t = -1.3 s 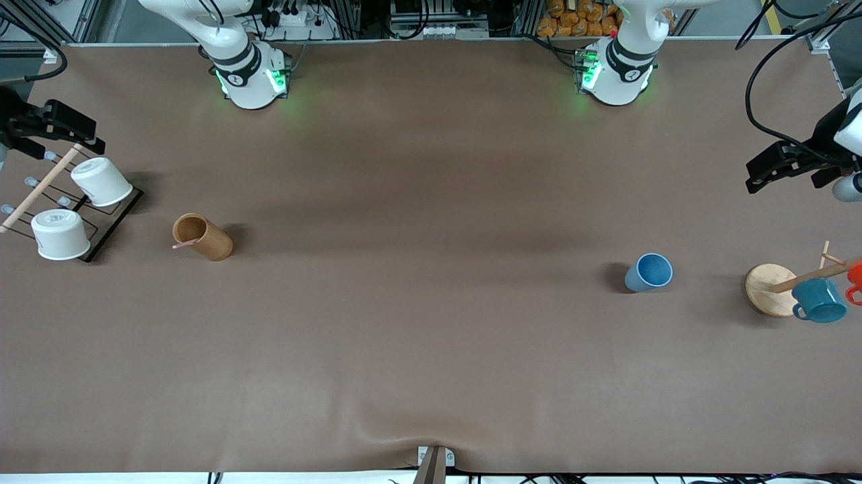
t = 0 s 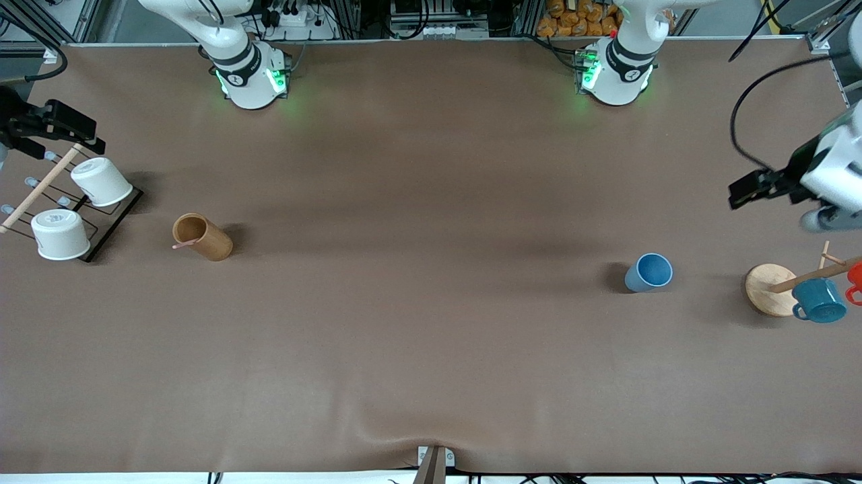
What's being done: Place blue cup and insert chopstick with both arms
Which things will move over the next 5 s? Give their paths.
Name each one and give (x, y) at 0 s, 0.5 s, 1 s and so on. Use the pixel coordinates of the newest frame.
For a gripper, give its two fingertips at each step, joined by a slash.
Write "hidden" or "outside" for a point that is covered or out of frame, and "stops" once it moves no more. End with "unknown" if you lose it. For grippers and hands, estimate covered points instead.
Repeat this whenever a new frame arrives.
blue cup: (649, 273) (649, 273) (649, 273) (649, 273) (635, 272) (516, 247) (440, 232) (419, 229) stops
pink chopstick: (195, 242) (195, 242) (195, 242) (195, 242) (195, 242) (195, 242) (195, 242) (195, 242) (197, 241) (200, 238) (177, 227)
robot's left gripper: (733, 206)/(788, 200) (690, 247)/(735, 242) (662, 268)/(702, 265) (651, 272)/(679, 270) (655, 274)/(657, 274) (537, 252)/(539, 253) (446, 230)/(448, 230) (431, 226)/(435, 225) (446, 241)/(479, 232) (614, 257)/(655, 235) (716, 235)/(767, 221)
robot's right gripper: (46, 154)/(102, 149) (46, 153)/(102, 149) (47, 153)/(103, 149) (47, 153)/(103, 148) (64, 167)/(117, 163) (111, 225)/(157, 222) (149, 242)/(190, 239) (160, 246)/(199, 244) (173, 245)/(192, 244) (179, 242)/(183, 242) (155, 233)/(160, 232)

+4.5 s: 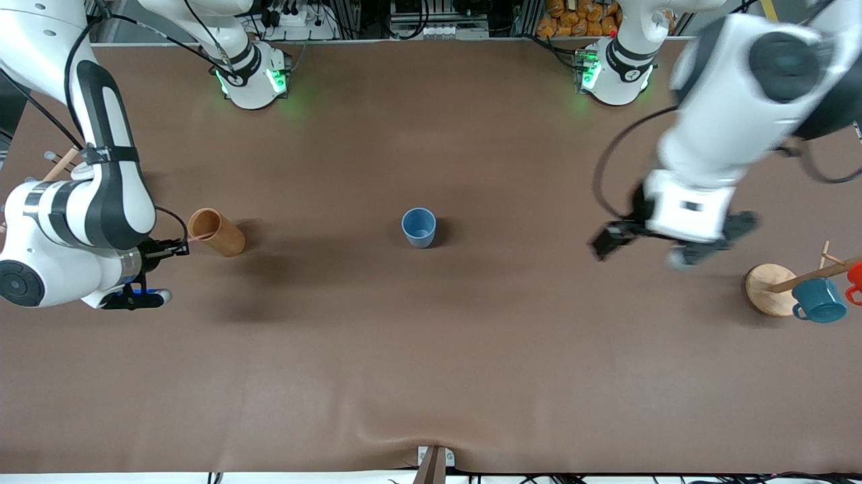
pink chopstick: (201, 238) (178, 227) (200, 221) (287, 218) (375, 214) (391, 216) (399, 218) (406, 217) (413, 213) (410, 223) (406, 233)
robot's left gripper: (609, 257)/(650, 234) (712, 237)/(762, 223) (744, 188)/(797, 175) (730, 165)/(783, 153) (726, 168)/(778, 157) (724, 175)/(776, 164) (723, 177)/(775, 166) (722, 179)/(774, 169) stops
robot's right gripper: (179, 242)/(184, 242) (157, 234)/(162, 233) (171, 217)/(176, 216) (268, 216)/(272, 213) (368, 200)/(372, 197) (392, 213)/(396, 211) (400, 209)/(404, 206) (398, 203)/(402, 200) (406, 193)/(409, 190) (413, 202)/(419, 197) (384, 217)/(417, 193)

